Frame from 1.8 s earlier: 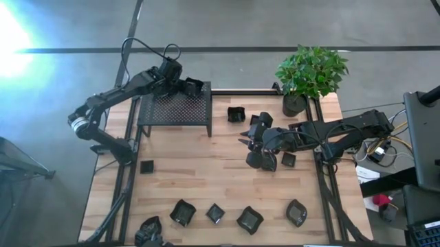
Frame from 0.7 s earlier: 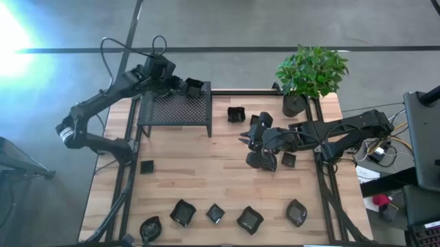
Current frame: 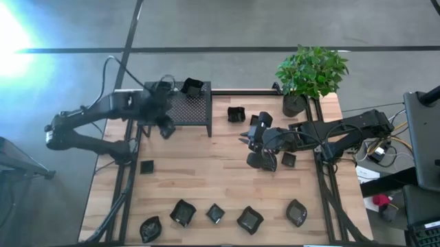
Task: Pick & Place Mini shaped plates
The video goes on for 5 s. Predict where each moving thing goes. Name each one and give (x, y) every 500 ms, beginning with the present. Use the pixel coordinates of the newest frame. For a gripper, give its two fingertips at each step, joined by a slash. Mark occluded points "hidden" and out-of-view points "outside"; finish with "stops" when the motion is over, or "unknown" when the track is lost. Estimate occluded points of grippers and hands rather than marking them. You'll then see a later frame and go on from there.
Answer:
robot's left gripper: (171, 121)/(172, 123) (164, 148)/(166, 150) (153, 160)/(156, 162) (154, 165)/(156, 166) (153, 166)/(155, 167) (153, 166)/(155, 167) (155, 166)/(158, 167) (153, 166)/(156, 167) (151, 168)/(153, 169) (155, 169)/(155, 169) (164, 164)/(164, 164)

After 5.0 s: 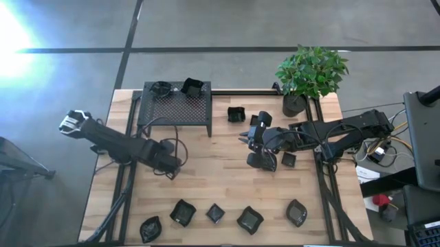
robot's left gripper: (165, 163)/(165, 163) (178, 151)/(178, 151) (177, 127)/(177, 127) (177, 120)/(177, 120) (177, 117)/(177, 117) (177, 115)/(177, 118) (177, 112)/(177, 115) (178, 113)/(178, 116) (181, 139)/(181, 143) (176, 170)/(178, 174) (177, 185)/(179, 188)

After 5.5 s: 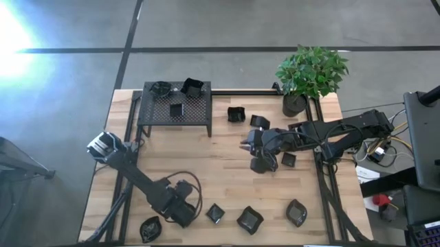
black wavy-edged dish: (183, 213) hidden hidden hidden hidden (188, 209) (192, 177) (197, 144) (198, 142) (199, 142) (201, 144)
robot's left gripper: (177, 199)/(180, 202) (177, 201)/(179, 204) (178, 202)/(180, 204) (178, 203)/(180, 205) (181, 206)/(181, 206) (184, 197)/(184, 197) (186, 163)/(186, 163) (188, 136)/(188, 136) (190, 134)/(190, 134) (191, 134)/(191, 134) (196, 137)/(196, 137)
robot's right gripper: (240, 147)/(241, 144) (240, 151)/(241, 148) (240, 151)/(241, 148) (240, 151)/(240, 148) (240, 151)/(240, 148) (240, 151)/(240, 148) (237, 150)/(237, 147) (218, 149)/(218, 146) (210, 147)/(210, 142) (207, 143)/(208, 137) (207, 142)/(208, 137)

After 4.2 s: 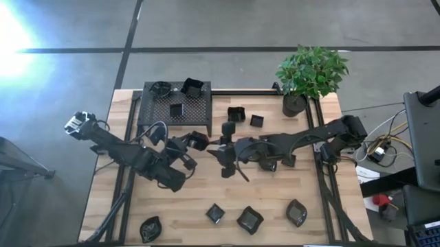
black wavy-edged dish: (198, 141) (200, 143) (202, 145) (203, 146) (206, 144) (210, 133) (210, 110) (209, 93) (205, 99) (204, 104) (205, 103)
robot's left gripper: (191, 134)/(191, 134) (193, 135)/(193, 135) (196, 138)/(196, 138) (197, 140)/(197, 140) (196, 138)/(199, 141) (192, 134)/(194, 138) (184, 127)/(186, 131) (180, 120)/(183, 123) (183, 105)/(186, 108) (188, 99)/(192, 101) (193, 98)/(196, 101)
robot's right gripper: (207, 150)/(207, 143) (207, 143)/(208, 137) (208, 141)/(208, 138) (209, 139)/(209, 139) (209, 138)/(209, 138) (217, 122)/(217, 122) (214, 95)/(214, 95) (214, 86)/(214, 86) (210, 91)/(210, 91) (207, 96)/(207, 96) (207, 96)/(207, 96)

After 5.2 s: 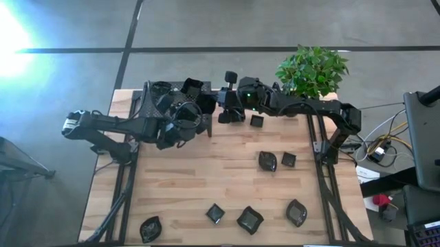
black wavy-edged dish: (205, 103) (206, 99) (206, 99) (206, 99) (206, 99) (204, 98) (202, 94) (198, 90) (194, 86) stops
robot's left gripper: (192, 97)/(195, 100) (191, 97)/(194, 99) (194, 96)/(197, 99) (196, 93)/(199, 96) (198, 90)/(201, 93) (199, 91)/(199, 91) (197, 87)/(197, 87) (192, 80)/(192, 80) (185, 74)/(185, 74) (188, 77)/(188, 77) (187, 78)/(187, 78)
robot's right gripper: (208, 95)/(208, 95) (209, 91)/(209, 91) (209, 91)/(209, 91) (209, 91)/(209, 91) (209, 91)/(209, 91) (209, 92)/(209, 92) (208, 95)/(209, 90) (214, 94)/(216, 85) (221, 95)/(223, 86) stops

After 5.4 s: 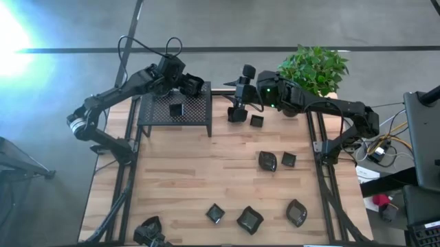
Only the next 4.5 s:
robot's left gripper: (187, 78)/(187, 78) (187, 79)/(187, 79) (185, 78)/(188, 79) (182, 73)/(185, 75) (187, 95)/(189, 98) (192, 117)/(193, 121) stops
robot's right gripper: (222, 95)/(224, 86) (222, 95)/(224, 86) (222, 95)/(224, 86) (224, 93)/(226, 86) (233, 102)/(234, 96) (251, 117)/(253, 113) (256, 129)/(257, 125) (255, 132)/(255, 129) (258, 129)/(259, 126) (259, 128)/(259, 125)

